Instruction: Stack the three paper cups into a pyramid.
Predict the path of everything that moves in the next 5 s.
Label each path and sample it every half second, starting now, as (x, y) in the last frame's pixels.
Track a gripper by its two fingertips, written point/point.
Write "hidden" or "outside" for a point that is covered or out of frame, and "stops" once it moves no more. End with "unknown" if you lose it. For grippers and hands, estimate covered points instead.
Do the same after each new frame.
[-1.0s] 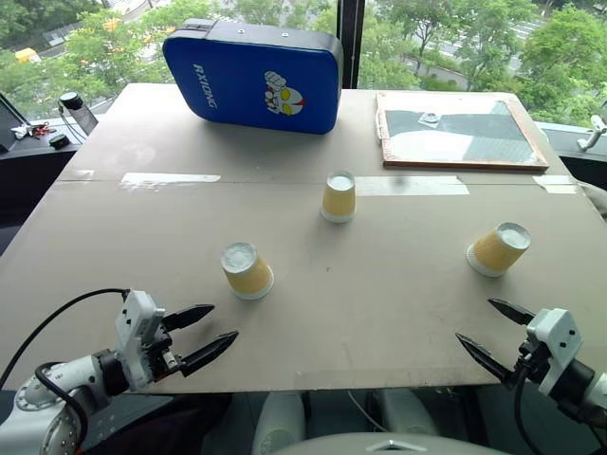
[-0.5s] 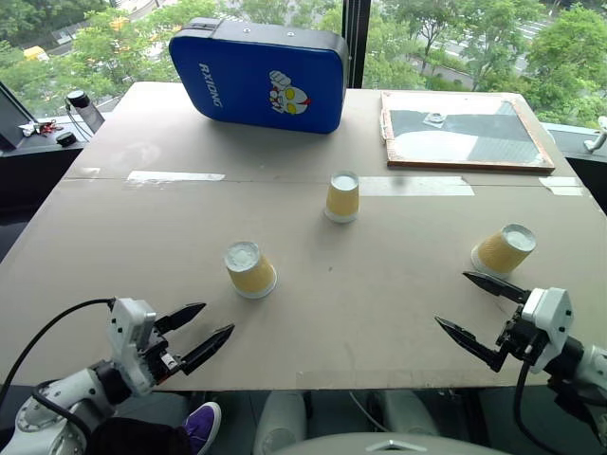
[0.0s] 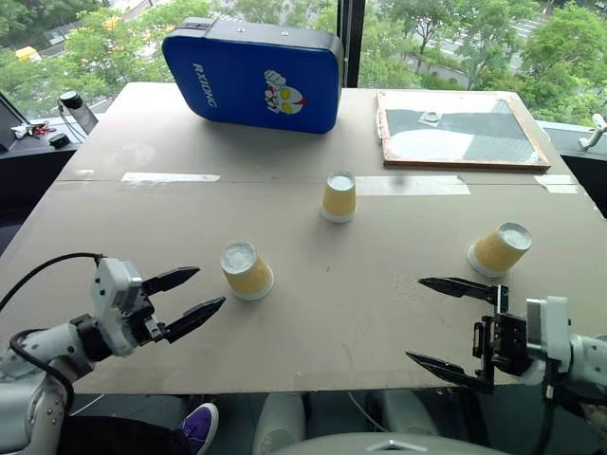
yellow paper cup: (248, 271) (248, 271) (304, 253) (360, 235) (373, 252) (369, 256) stops
yellow paper cup: (339, 197) (339, 197) (342, 197) (346, 196) (346, 196) (346, 196) (347, 196) (348, 196) (343, 195) (325, 214) (323, 247)
left gripper: (200, 268)/(226, 298) (232, 247)/(259, 278) (297, 233)/(317, 257) (361, 219)/(375, 237) (376, 235)/(388, 256) (370, 226)/(385, 259) (354, 205)/(371, 235) (351, 184)/(367, 207) (342, 179)/(355, 195) (322, 198)/(334, 216) (321, 229)/(332, 252)
right gripper: (417, 281)/(405, 353) (414, 294)/(401, 367) (432, 292)/(412, 357) (450, 291)/(422, 347) (480, 310)/(445, 356) (486, 306)/(449, 351) (490, 293)/(450, 336) (496, 285)/(452, 325) (500, 258)/(452, 300) (488, 255)/(445, 300) (485, 278)/(447, 323)

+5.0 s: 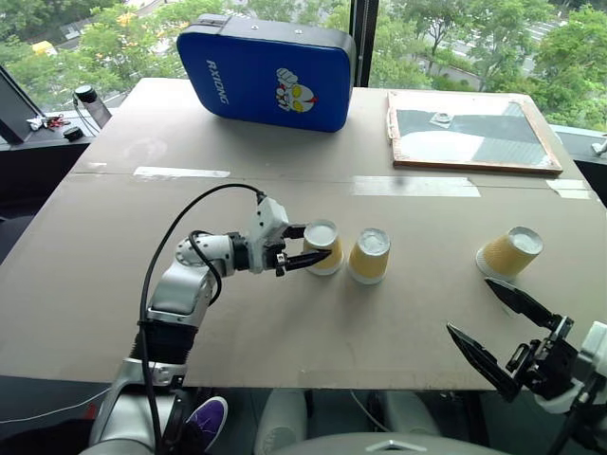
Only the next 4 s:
yellow paper cup: (508, 254) (508, 254) (508, 254) (508, 252) (503, 240) (390, 193) (346, 219) (344, 225) (346, 227)
left gripper: (321, 229)/(332, 252) (327, 229)/(342, 264) (295, 238)/(310, 269) (286, 251)/(297, 295) (291, 255)/(297, 307) (249, 264)/(255, 310) (228, 274)/(239, 319) (225, 266)/(237, 313) (230, 266)/(246, 307)
right gripper: (485, 278)/(447, 323) (487, 279)/(447, 323) (533, 229)/(478, 246) (546, 227)/(500, 230) (529, 216)/(490, 222) (394, 155)/(368, 190) (342, 180)/(324, 220) (333, 190)/(319, 234) (395, 180)/(374, 230)

